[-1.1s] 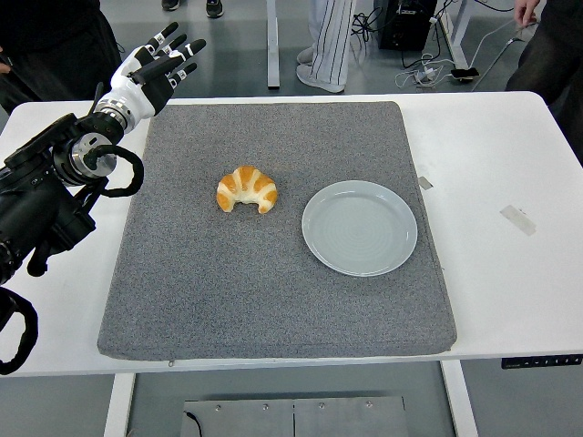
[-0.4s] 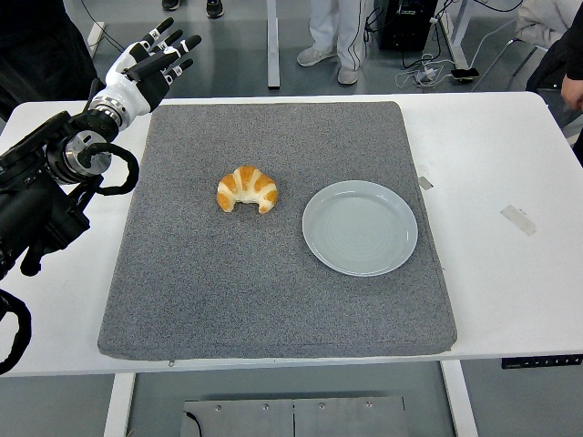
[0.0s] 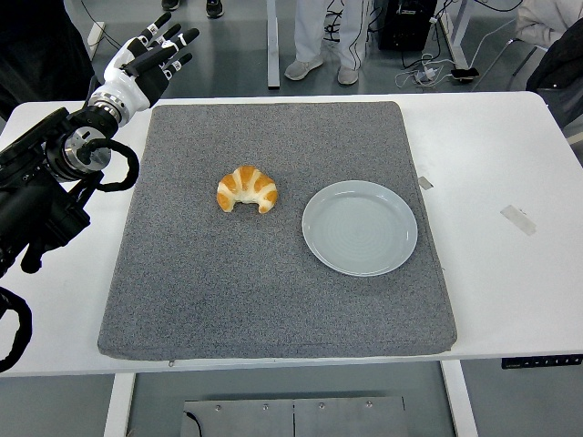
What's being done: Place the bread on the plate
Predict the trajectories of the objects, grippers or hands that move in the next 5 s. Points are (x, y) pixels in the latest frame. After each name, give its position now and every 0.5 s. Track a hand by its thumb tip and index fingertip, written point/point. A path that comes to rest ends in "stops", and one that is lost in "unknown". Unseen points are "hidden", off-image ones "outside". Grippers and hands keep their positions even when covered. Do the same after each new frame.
golden croissant: (247, 188) (247, 188) (247, 188) (247, 188) (247, 188) (247, 188) (247, 188) (247, 188) (250, 179) (255, 160) (263, 98)
black and white robot hand: (198, 31)/(169, 15) (212, 52)/(187, 16) (238, 124)/(232, 61) (244, 177)/(269, 107) (236, 208)/(275, 148) (247, 214)/(285, 156) (250, 213)/(285, 156) (247, 211)/(282, 155) (251, 199)/(281, 154) (258, 177)/(279, 150) (266, 116)/(290, 87)

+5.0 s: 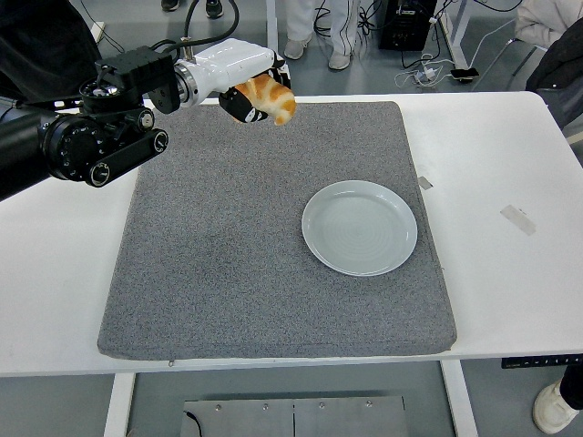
golden croissant: (263, 98) (311, 123) (335, 143) (347, 191) (337, 221) (334, 228) stops
black and white robot hand: (266, 116)/(290, 87) (313, 139)/(339, 112) (335, 160)/(364, 135) (346, 207)/(377, 186) (334, 235)/(365, 218) (331, 242)/(362, 225) (330, 244)/(371, 219) (344, 228)/(399, 181) (396, 157)/(447, 75) (300, 45)/(304, 11) (205, 1)/(182, 0)

